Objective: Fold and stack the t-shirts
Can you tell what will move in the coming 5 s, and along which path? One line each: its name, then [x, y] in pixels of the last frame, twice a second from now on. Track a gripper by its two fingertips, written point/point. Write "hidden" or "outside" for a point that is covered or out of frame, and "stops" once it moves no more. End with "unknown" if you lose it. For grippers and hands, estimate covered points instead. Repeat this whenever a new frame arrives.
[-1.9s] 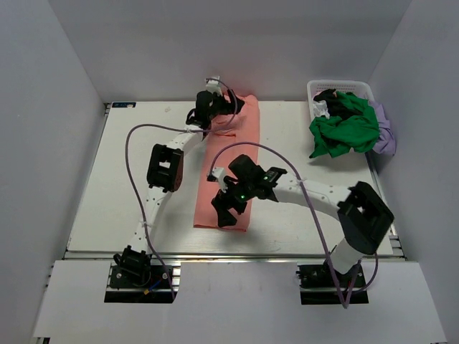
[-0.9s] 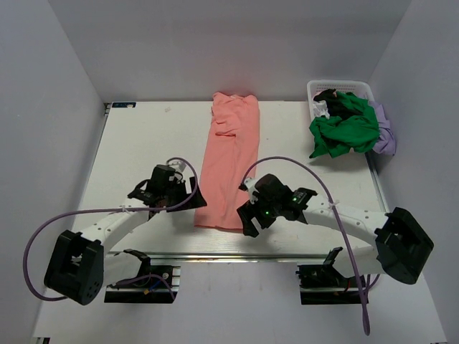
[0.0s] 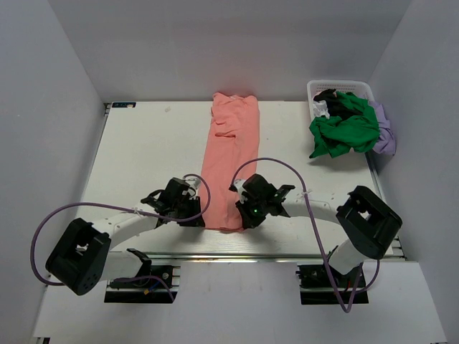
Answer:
salmon pink t-shirt: [229, 163] [229, 170] [230, 157] [229, 149] [229, 143] [229, 142] [229, 141] [229, 141] [229, 141] [229, 141] [230, 153]
robot's left gripper: [201, 225]/[205, 225] [205, 234]/[205, 234] [216, 192]/[216, 192] [211, 161]/[211, 161] [213, 139]/[213, 139] [214, 137]/[214, 137] [201, 131]/[216, 126] [194, 148]/[211, 144] [192, 172]/[206, 169] [199, 175]/[204, 174] [202, 188]/[202, 188]
robot's right gripper: [243, 226]/[244, 226] [249, 233]/[249, 233] [245, 202]/[245, 202] [247, 171]/[247, 171] [248, 145]/[248, 145] [250, 146]/[250, 146] [239, 134]/[255, 129] [240, 148]/[255, 144] [240, 178]/[254, 178] [242, 180]/[249, 180] [253, 193]/[253, 193]

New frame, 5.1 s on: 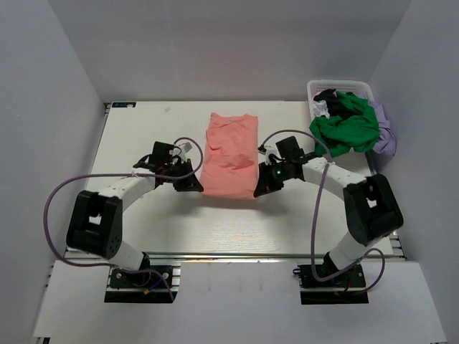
salmon pink t-shirt: [231, 157] [231, 158] [232, 155] [233, 148] [234, 140] [233, 135] stops
robot's left gripper: [202, 189]/[202, 189] [201, 167]/[201, 167] [203, 152]/[203, 152] [208, 128]/[208, 128] [210, 120]/[210, 120] [211, 115]/[211, 115] [201, 106]/[215, 103] [215, 108]/[227, 107] [216, 116]/[227, 114] [212, 103]/[224, 103] [200, 124]/[215, 122]
robot's right gripper: [255, 195]/[255, 195] [257, 178]/[257, 178] [259, 156]/[259, 156] [262, 131]/[262, 131] [261, 122]/[261, 122] [258, 116]/[259, 116] [254, 104]/[268, 104] [237, 108]/[248, 107] [251, 108]/[259, 113] [247, 93]/[258, 93] [234, 136]/[243, 137]

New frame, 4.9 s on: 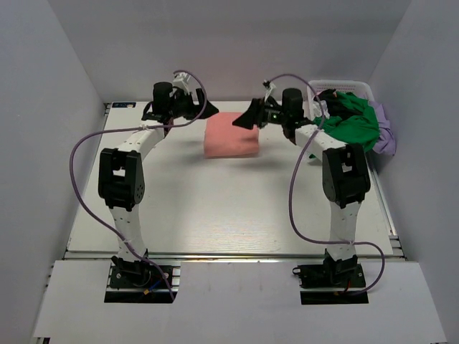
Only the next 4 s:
salmon pink t-shirt: [232, 135] [232, 134] [233, 134] [226, 135] [177, 134] [141, 123] [130, 123] stops
robot's left gripper: [203, 110]/[217, 110] [199, 129]/[214, 126] [202, 138]/[217, 136] [212, 138]/[212, 138] [157, 134]/[157, 134] [114, 114]/[114, 114] [100, 115]/[121, 117] [134, 117]/[156, 117] [189, 165]/[210, 169]
robot's right gripper: [233, 122]/[242, 120] [238, 145]/[246, 148] [244, 124]/[253, 119] [253, 136]/[265, 130] [259, 134]/[274, 127] [259, 140]/[273, 135] [260, 134]/[274, 129] [267, 139]/[283, 137] [273, 163]/[289, 165]

